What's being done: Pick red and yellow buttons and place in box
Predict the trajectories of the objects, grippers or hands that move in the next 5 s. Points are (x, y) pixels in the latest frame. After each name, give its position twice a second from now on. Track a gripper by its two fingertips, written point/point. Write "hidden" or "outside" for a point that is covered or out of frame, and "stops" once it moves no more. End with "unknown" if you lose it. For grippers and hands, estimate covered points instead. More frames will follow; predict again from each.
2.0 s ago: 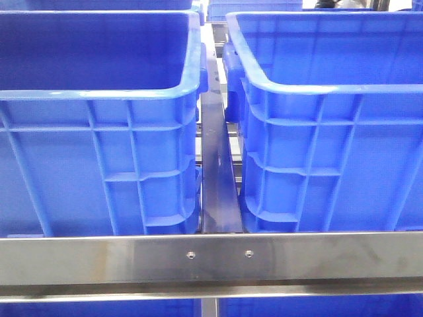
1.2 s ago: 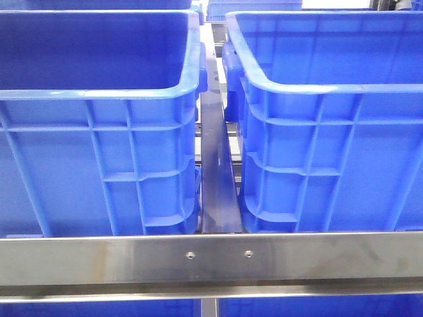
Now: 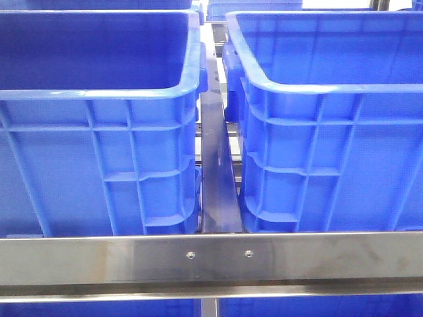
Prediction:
red push button: hidden hidden hidden hidden hidden (11, 81) (16, 36) (83, 18) (178, 13) (211, 36) (211, 36)
left gripper: outside outside (0, 74)/(12, 70) (0, 111)/(29, 107) (0, 114)/(21, 110) (0, 90)/(16, 87) (5, 49)/(22, 40) (66, 30)/(92, 19) (160, 24)/(188, 12) (187, 53)/(219, 36) (187, 53)/(219, 36)

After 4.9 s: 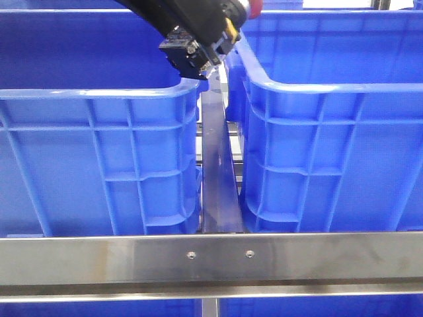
red push button: (211, 36) (211, 36) (211, 36) (211, 36) (228, 25) (249, 11) (293, 1) (369, 36) (348, 79) hidden (344, 92)
left gripper: (187, 53)/(219, 36) (187, 53)/(219, 36) (187, 53)/(219, 36) (187, 53)/(219, 36) (181, 40)/(222, 26) (173, 25)/(226, 13) (166, 13)/(229, 3) (166, 12)/(229, 3) (167, 10)/(230, 1) (169, 7)/(231, 0) (169, 7)/(231, 0)
right gripper: outside outside outside (268, 38)/(275, 28) (268, 27)/(276, 19) (268, 12)/(277, 9) outside (364, 21)/(382, 16) (330, 68)/(353, 69) (313, 81)/(352, 86) (325, 59)/(366, 61)

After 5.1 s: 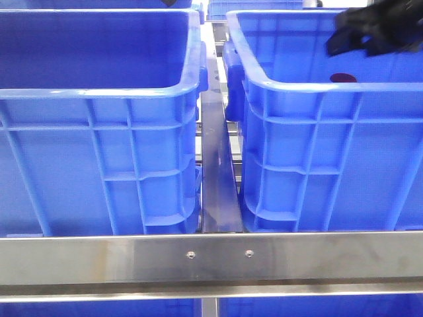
yellow push button: hidden hidden hidden hidden hidden hidden hidden hidden hidden (122, 90) (124, 29)
left gripper: (169, 7)/(231, 0) (171, 7)/(233, 0) (173, 7)/(234, 0) (145, 10)/(208, 6) (98, 15)/(164, 16) (46, 27)/(113, 19) (38, 86)/(100, 75) (78, 104)/(132, 98) (90, 107)/(134, 99) (102, 104)/(131, 95) (107, 43)/(130, 29)

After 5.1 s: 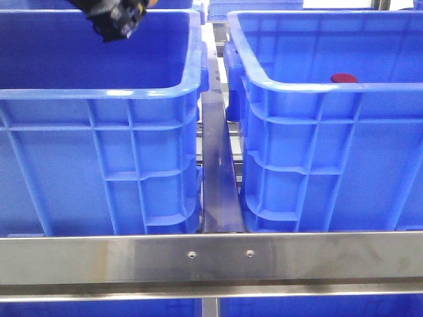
yellow push button: (124, 14) (168, 22) (214, 26) (214, 26) (214, 26) (214, 26) (214, 26) (214, 26) (228, 23) (300, 9) (372, 10)
left gripper: (107, 28)/(130, 13) (147, 37)/(171, 18) (186, 38)/(213, 20) (186, 38)/(213, 20) (186, 38)/(213, 20) (186, 38)/(213, 20) (186, 38)/(213, 20) (185, 40)/(215, 17) (177, 47)/(227, 5) (175, 47)/(230, 2) (176, 45)/(233, 0)
right gripper: outside outside outside outside (303, 16)/(307, 3) (272, 28)/(275, 15) (268, 27)/(272, 13) (255, 21)/(263, 7) (250, 15)/(258, 4) outside outside

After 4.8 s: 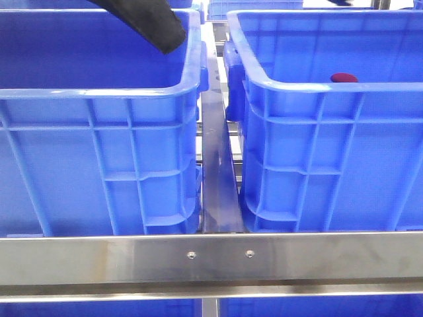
yellow push button: (344, 0) (414, 24) (403, 73) (403, 87) hidden hidden hidden hidden hidden hidden hidden
right gripper: outside (412, 8)/(422, 5) (391, 61)/(419, 62) (387, 77)/(415, 78) (379, 74)/(422, 75) (408, 33)/(422, 33) outside outside outside outside outside

